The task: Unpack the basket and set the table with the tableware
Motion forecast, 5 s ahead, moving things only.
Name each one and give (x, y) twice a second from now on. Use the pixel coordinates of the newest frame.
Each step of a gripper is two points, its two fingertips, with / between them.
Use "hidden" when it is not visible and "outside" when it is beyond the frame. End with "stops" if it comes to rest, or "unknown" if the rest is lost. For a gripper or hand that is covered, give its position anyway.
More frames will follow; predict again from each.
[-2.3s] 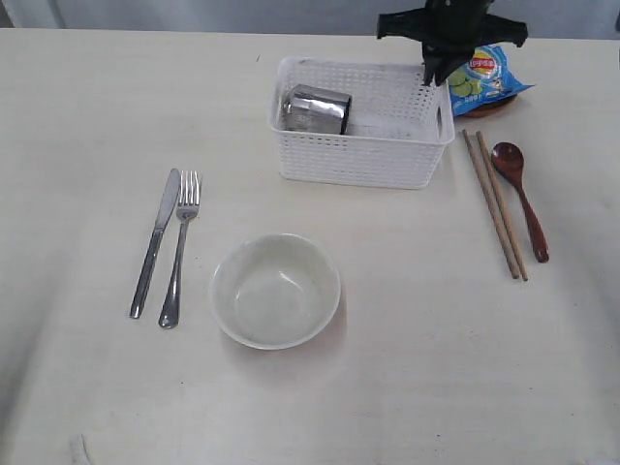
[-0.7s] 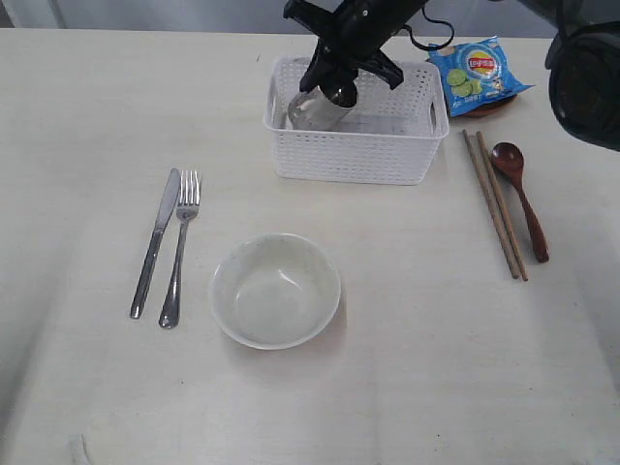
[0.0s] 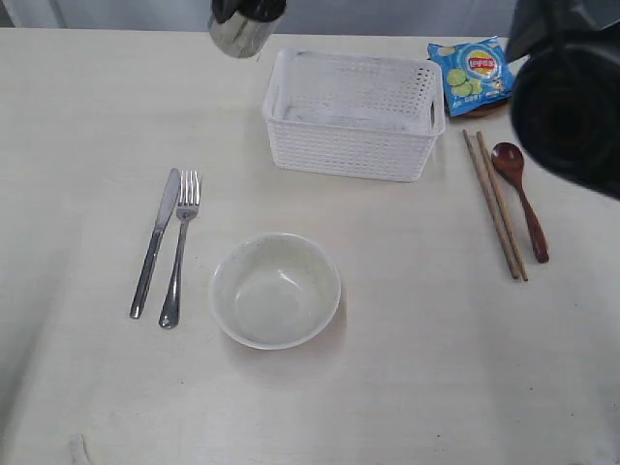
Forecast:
steel cup: (244, 25) (208, 97) (198, 121) (198, 126) (198, 125) (194, 118) stops
robot's right gripper: (213, 18)/(218, 17) (169, 114)/(173, 111) (176, 134)/(180, 132) (173, 138)/(178, 134) (161, 132)/(183, 117) (154, 122)/(177, 107) (151, 98)/(174, 82) outside outside (464, 45)/(487, 49) (523, 109)/(549, 116)

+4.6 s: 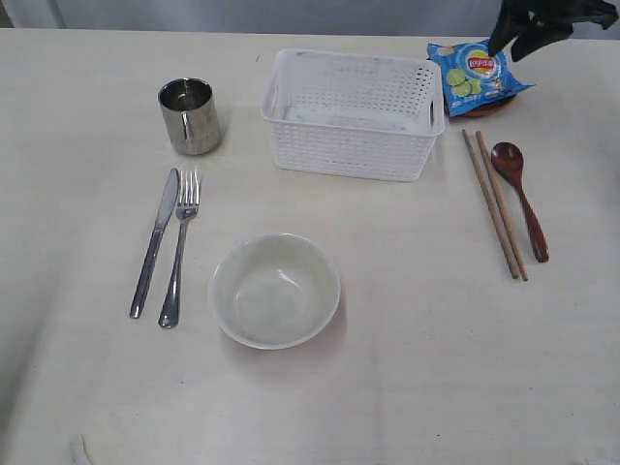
dark red wooden spoon: (521, 197) (521, 197) (521, 197) (521, 197) (408, 160) (355, 234) (343, 293) (331, 293) (321, 294) (319, 299) (316, 305)
robot's right gripper: (485, 50)/(509, 55) (523, 134)/(548, 140) (517, 173)/(541, 176) (512, 202)/(532, 202) (452, 102)/(459, 101) (321, 259)/(327, 252) (299, 252)/(305, 246) (295, 275)/(301, 269) (311, 294)/(317, 288) (306, 307)/(319, 294) (306, 278)/(329, 253)

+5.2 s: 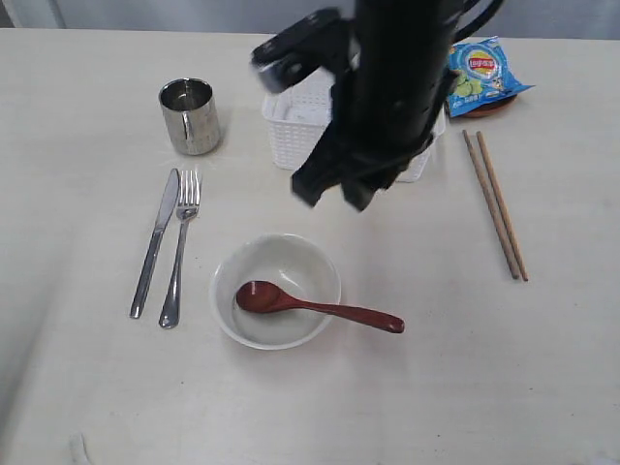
wooden chopstick: (490, 204) (490, 204) (490, 204) (489, 204) (482, 204) (467, 203) (465, 203) (474, 162) (426, 131) (307, 228) (284, 279)
wooden chopstick: (502, 206) (502, 206) (504, 205) (496, 203) (493, 207) (489, 210) (489, 210) (497, 209) stops
robot's right gripper: (354, 201)/(380, 179) (490, 159)/(520, 155) (477, 210)/(504, 209) (481, 214)/(490, 213) (462, 209)/(487, 209) (458, 201)/(483, 203) (452, 221)/(476, 219) (474, 210)/(478, 209) (438, 118)/(444, 118) (306, 246)/(312, 244) (291, 307)/(297, 305)

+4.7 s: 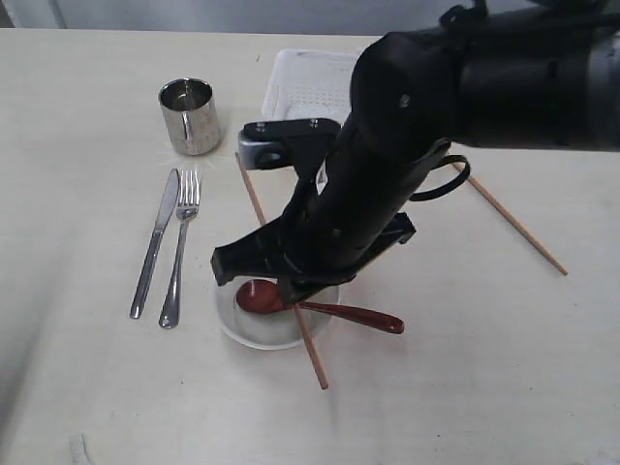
wooden chopstick: (281, 270) (286, 285) (280, 277) (281, 279) stops
wooden chopstick: (501, 207) (501, 207) (501, 207) (501, 207) (501, 207) (500, 208) (499, 208) (519, 137) (311, 188) (267, 248) (276, 260)
robot's right gripper: (286, 286)/(292, 285) (290, 305)/(296, 304) (282, 297)/(292, 295) (282, 254)/(311, 245) (511, 173)/(534, 168) (481, 213)/(500, 208) (491, 214)/(495, 213) (512, 136)/(517, 136) (306, 187)/(312, 187) (247, 257)/(253, 256) (271, 243)/(277, 243)

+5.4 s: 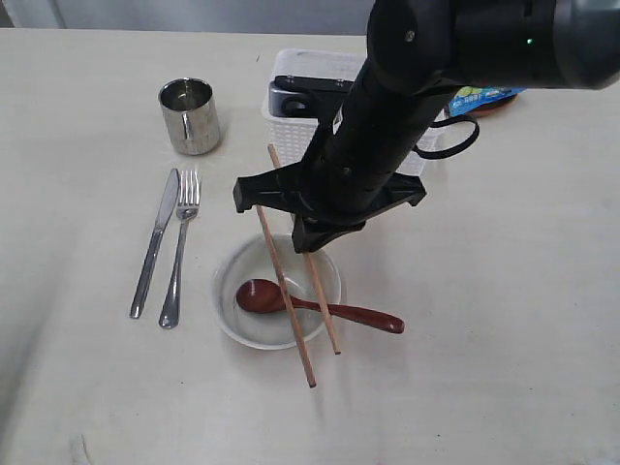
wooden chopstick: (304, 249) (300, 273) (296, 268) (298, 272) (297, 275) (300, 276) (304, 275) (304, 275) (304, 275) (298, 277) (290, 277)
robot's right gripper: (298, 242)/(304, 241) (293, 263)/(299, 263) (291, 259)/(297, 258) (292, 265)/(297, 264) (292, 265)/(298, 264) (280, 266)/(307, 263) (271, 245)/(299, 242) (301, 237)/(327, 230) (264, 259)/(309, 247) (256, 284)/(304, 272) (242, 284)/(289, 270)

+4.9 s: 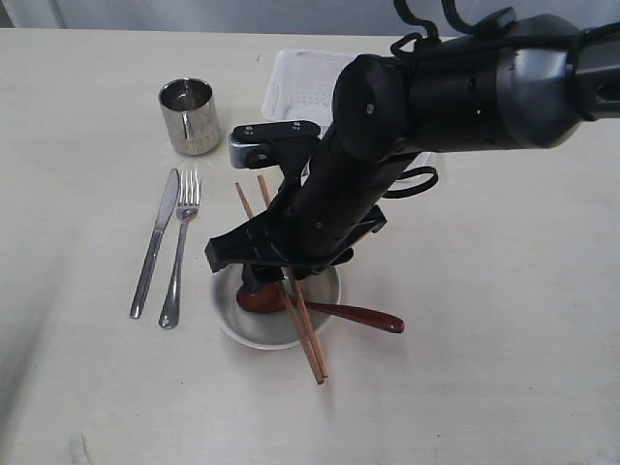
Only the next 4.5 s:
white plastic basket: (354, 114) (354, 114) (354, 114) (354, 114) (354, 114) (354, 114) (350, 109) (394, 67) (513, 18) (569, 57)
robot's right gripper: (248, 282)/(296, 268) (238, 286)/(286, 270) (252, 241)/(301, 228) outside (375, 12)/outside (362, 51)/(375, 28) (362, 66)/(370, 49) outside outside outside

